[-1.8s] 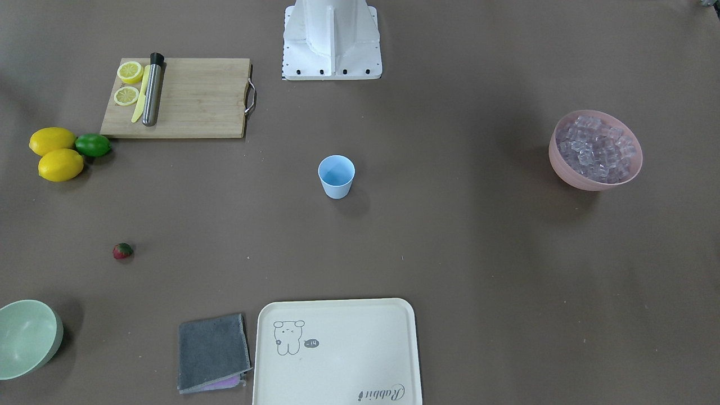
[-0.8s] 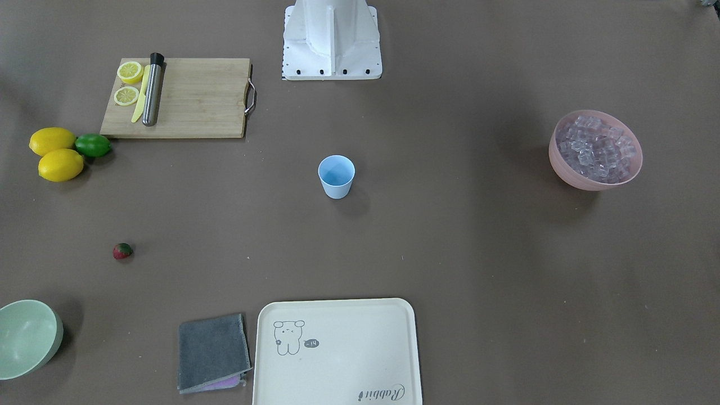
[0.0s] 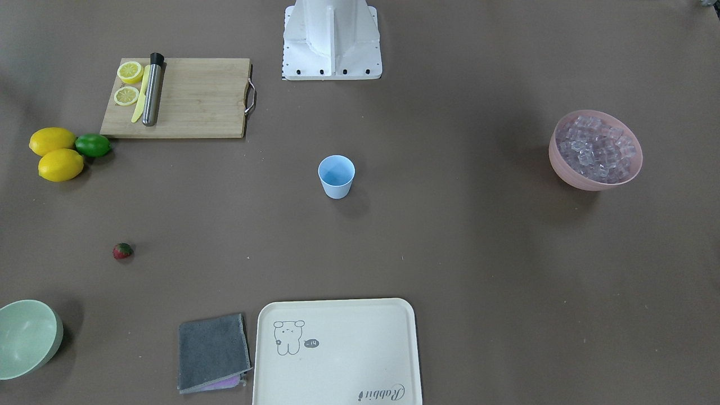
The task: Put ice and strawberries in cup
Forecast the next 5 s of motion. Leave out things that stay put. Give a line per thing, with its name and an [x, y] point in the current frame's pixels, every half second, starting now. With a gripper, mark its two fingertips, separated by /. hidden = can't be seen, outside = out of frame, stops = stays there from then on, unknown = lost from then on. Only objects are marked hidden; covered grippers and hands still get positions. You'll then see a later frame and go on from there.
robot's left gripper: outside outside outside outside/[714, 207] outside/[678, 220] [700, 202]/[655, 191] [673, 157]/[631, 145] [621, 153]/[584, 139] [614, 150]/[579, 140] [596, 153]/[578, 147] [595, 162]/[575, 156]
robot's right gripper: outside outside outside outside outside [31, 183]/outside [41, 180]/outside stops

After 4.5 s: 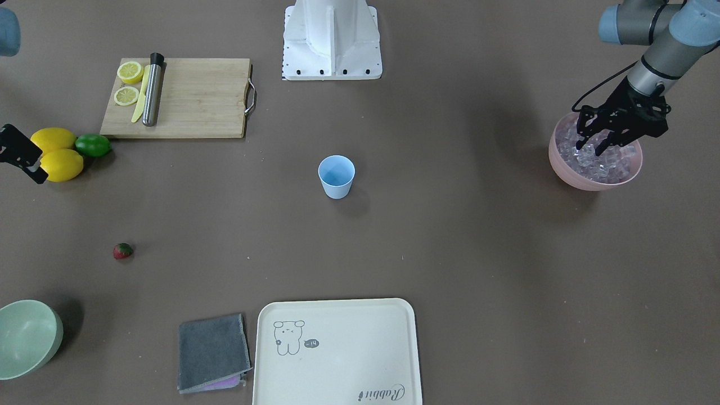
clear ice cube: [588, 155] [588, 155] [588, 155] [588, 155] [588, 153] [588, 152] [587, 152] [587, 154] [587, 157] [533, 161] [461, 166]
robot's left gripper: [595, 154]/[577, 148] [595, 162]/[575, 156] [598, 161]/[576, 154] [602, 156]/[575, 149] [600, 153]/[575, 146] [595, 156]/[573, 150] [594, 155]/[576, 150] [591, 154]/[574, 150] [591, 159]/[575, 152] [575, 181]/[558, 174] [488, 183]/[472, 178]

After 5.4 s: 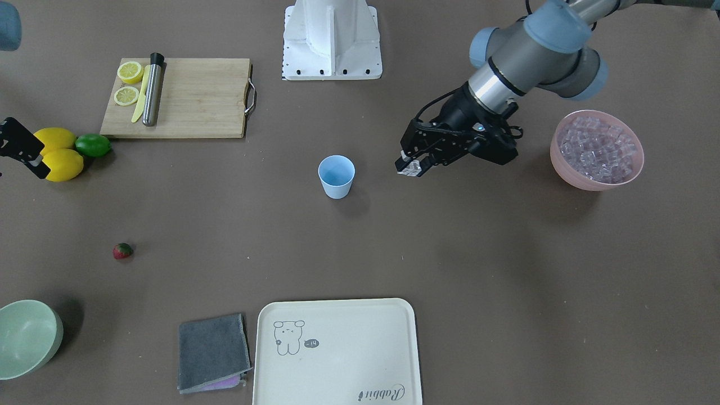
clear ice cube: [411, 169] [387, 170] [363, 170] [339, 171] [339, 174] stops
robot's left gripper: [415, 174]/[399, 170] [362, 161]/[345, 157] [347, 166]/[330, 163] [347, 169]/[330, 166] [363, 169]/[329, 163] [440, 189]/[403, 180] [526, 182]/[485, 172] [588, 173]/[545, 163] [613, 163]/[573, 154] [606, 152]/[573, 142] [593, 153]/[570, 145]
robot's right gripper: [45, 176]/outside [45, 177]/outside [47, 178]/[0, 183] [50, 180]/[3, 184] [51, 181]/[5, 185] [55, 181]/[8, 185] [58, 182]/[12, 186] [59, 184]/[13, 188] stops

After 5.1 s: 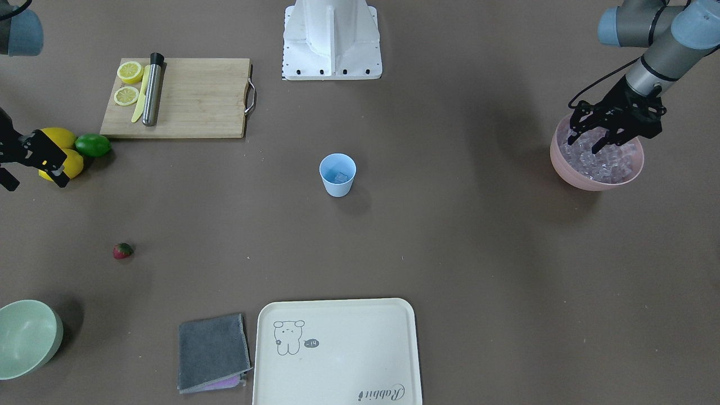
clear ice cube: [575, 137] [575, 137] [575, 137] [575, 137] [575, 139] [574, 144] [572, 153] [570, 161] [510, 161] [441, 160] [372, 159]
robot's left gripper: [592, 152]/[569, 144] [587, 145]/[566, 136] [586, 142]/[566, 133] [584, 143]/[565, 134] [582, 143]/[566, 136] [577, 141]/[569, 137] [571, 139]/[562, 134] [574, 160]/[565, 155] [536, 176]/[526, 172] [436, 170]/[426, 167] [373, 161]/[363, 159]

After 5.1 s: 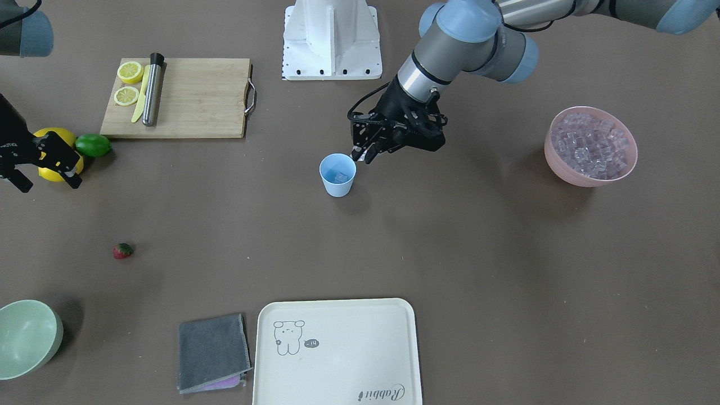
clear ice cube: [361, 159] [351, 164] [341, 169] [338, 172] stops
robot's left gripper: [366, 161]/[356, 159] [348, 161]/[338, 159] [344, 171]/[334, 170] [357, 170]/[324, 164] [382, 176]/[345, 170] [481, 170]/[436, 165] [644, 176]/[591, 167] outside/[708, 151] outside outside/[719, 137] outside/[719, 138]
robot's right gripper: [77, 186]/[31, 190] [78, 187]/[31, 190] [78, 188]/[32, 191] [78, 188]/[32, 192] [79, 188]/[33, 192] [80, 189]/[34, 193] [83, 191]/[37, 194] [84, 191]/[38, 194] [107, 216]/[61, 216] [129, 247]/[85, 246] [139, 254]/[98, 252]

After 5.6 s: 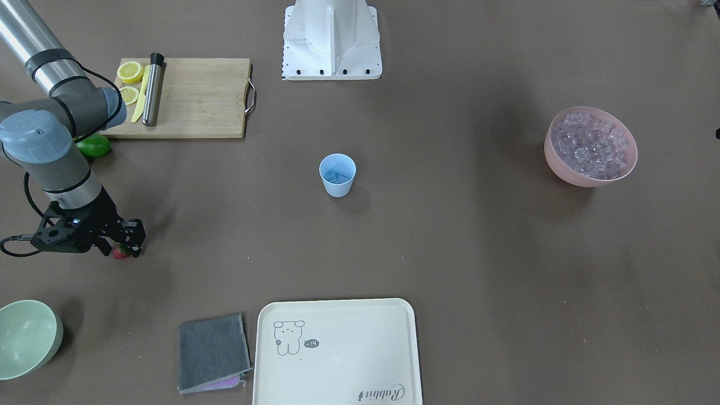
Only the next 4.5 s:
red strawberry: [123, 251] [124, 247] [176, 221] [256, 192] [307, 170] [328, 162] [340, 157] [339, 161] stops
robot's left gripper: outside/[718, 137] outside/[718, 137] outside/[718, 138] outside/[717, 140] outside/[707, 139] outside/[705, 138] stops
robot's right gripper: [138, 255]/[109, 253] [133, 252]/[118, 251] [178, 224]/[163, 223] [277, 192]/[262, 194] [338, 162]/[323, 165] [350, 158]/[335, 160] [350, 161]/[335, 163] [346, 168]/[332, 169] stops

